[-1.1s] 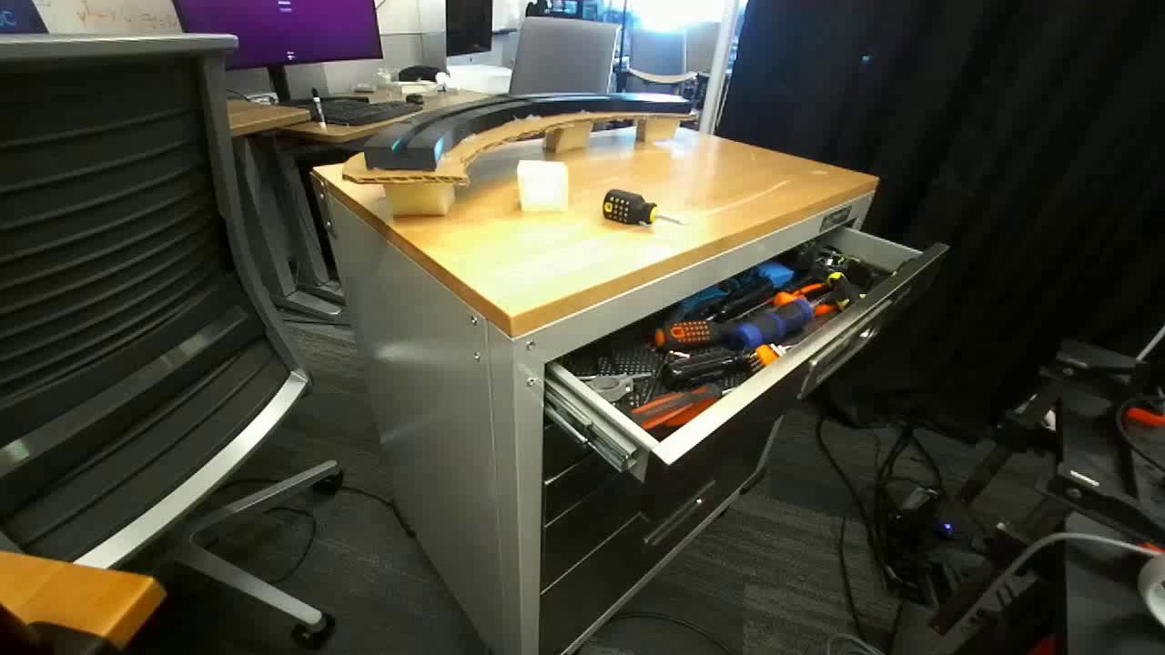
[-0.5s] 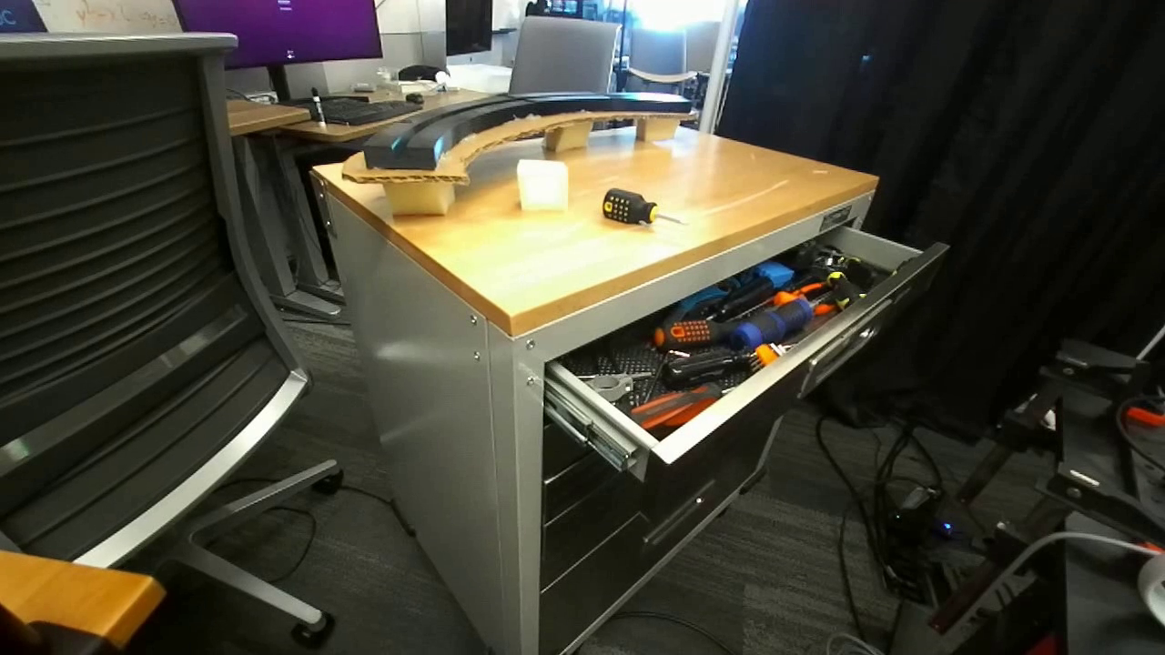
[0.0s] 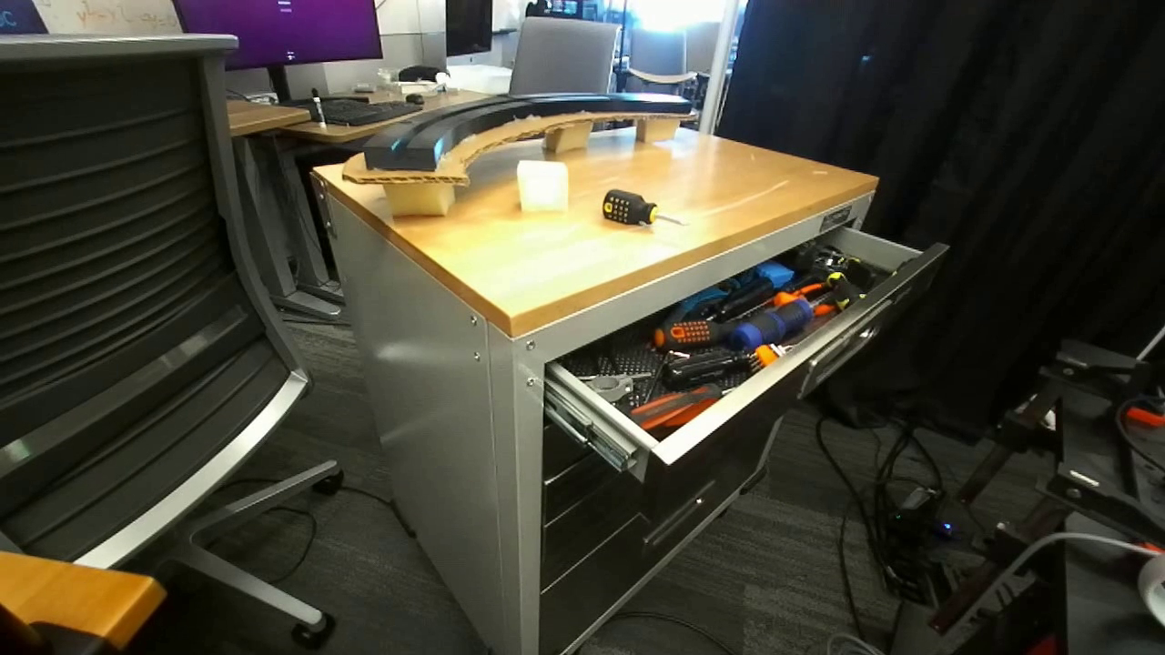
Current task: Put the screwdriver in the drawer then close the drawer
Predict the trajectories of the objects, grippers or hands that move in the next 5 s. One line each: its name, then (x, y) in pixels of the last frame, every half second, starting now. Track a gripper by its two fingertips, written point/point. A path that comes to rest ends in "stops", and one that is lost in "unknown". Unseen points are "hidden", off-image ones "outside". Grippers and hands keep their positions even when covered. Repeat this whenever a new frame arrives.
stubby black and yellow screwdriver: (633, 209) (633, 209) (633, 209) (633, 209) (633, 209) (633, 209) (633, 209) (636, 206) (658, 223) (704, 274) (725, 313)
gripper: outside (1094, 80)/(1123, 76) (894, 141)/(889, 165) (775, 173)/(747, 197) (707, 209)/(675, 227) (700, 188)/(668, 203) (689, 215)/(663, 227) (675, 221)/(667, 224) (678, 234)/(676, 235) (754, 332)/(753, 335) (768, 321)/(766, 327)

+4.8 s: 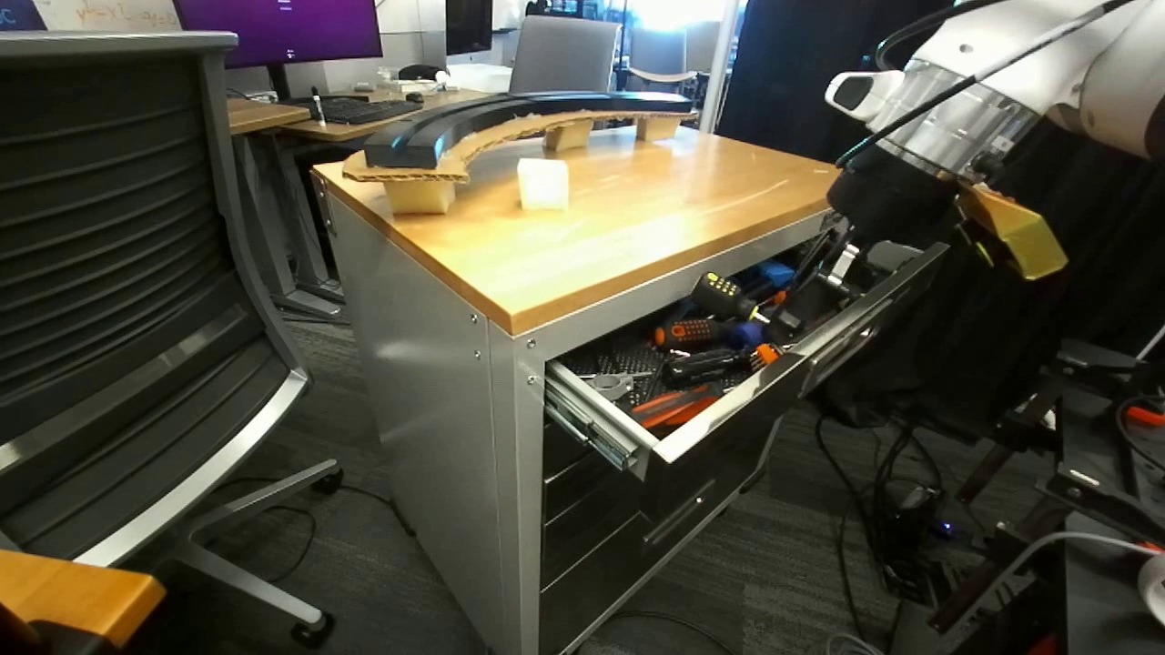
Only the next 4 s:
stubby black and yellow screwdriver: (728, 300) (721, 333) (721, 335) (721, 335) (704, 326) (675, 313) hidden hidden hidden
black-fronted metal tool drawer: (743, 355) (743, 355) (743, 355) (743, 355) (727, 348) (702, 337) (679, 327) (665, 320) (659, 317)
gripper: (771, 339)/(770, 342) (775, 304)/(770, 324) (895, 298)/(876, 340) (887, 321)/(872, 335) (847, 356)/(846, 357) (802, 335)/(800, 337) (751, 335)/(749, 336) (721, 334)/(718, 334) (743, 325)/(720, 331)

